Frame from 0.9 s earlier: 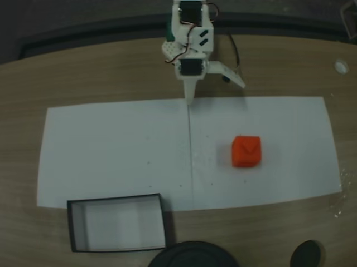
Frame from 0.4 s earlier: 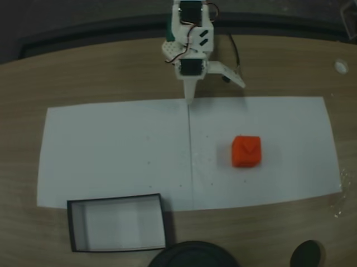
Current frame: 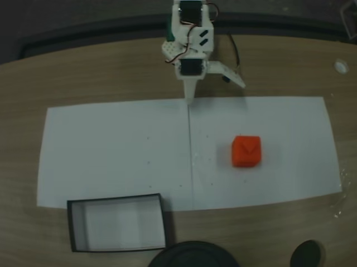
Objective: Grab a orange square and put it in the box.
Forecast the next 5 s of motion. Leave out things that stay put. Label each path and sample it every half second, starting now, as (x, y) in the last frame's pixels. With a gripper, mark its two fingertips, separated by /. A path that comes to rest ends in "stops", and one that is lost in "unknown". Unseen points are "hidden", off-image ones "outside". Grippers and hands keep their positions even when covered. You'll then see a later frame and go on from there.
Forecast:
orange cube: (247, 151) (247, 151) (247, 151) (247, 151) (246, 151) (242, 152) (233, 156) (181, 180) (170, 186) (173, 187) (177, 186)
gripper: (189, 113)/(189, 113) (190, 116)/(190, 116) (226, 105)/(219, 103) (263, 132)/(242, 111) (262, 151)/(240, 127) (254, 161)/(239, 144) (249, 166)/(242, 157) (207, 190)/(200, 182) (211, 190)/(195, 159) (185, 196)/(176, 163) (172, 194)/(166, 162)

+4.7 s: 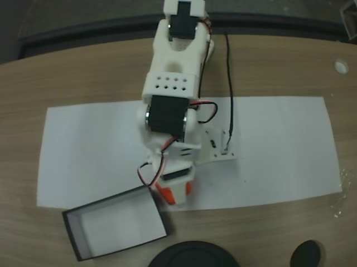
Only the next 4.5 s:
orange cube: (173, 187) (180, 186) (187, 185) (160, 200) (133, 216) (140, 215) (143, 215) stops
gripper: (171, 195)/(164, 162) (174, 196)/(169, 171) (192, 201)/(186, 184) (105, 219)/(108, 204) (125, 232)/(127, 215) (117, 228)/(124, 203) (112, 136)/(112, 136) (204, 19)/(204, 19) (199, 15)/(199, 15) (199, 24)/(199, 24)

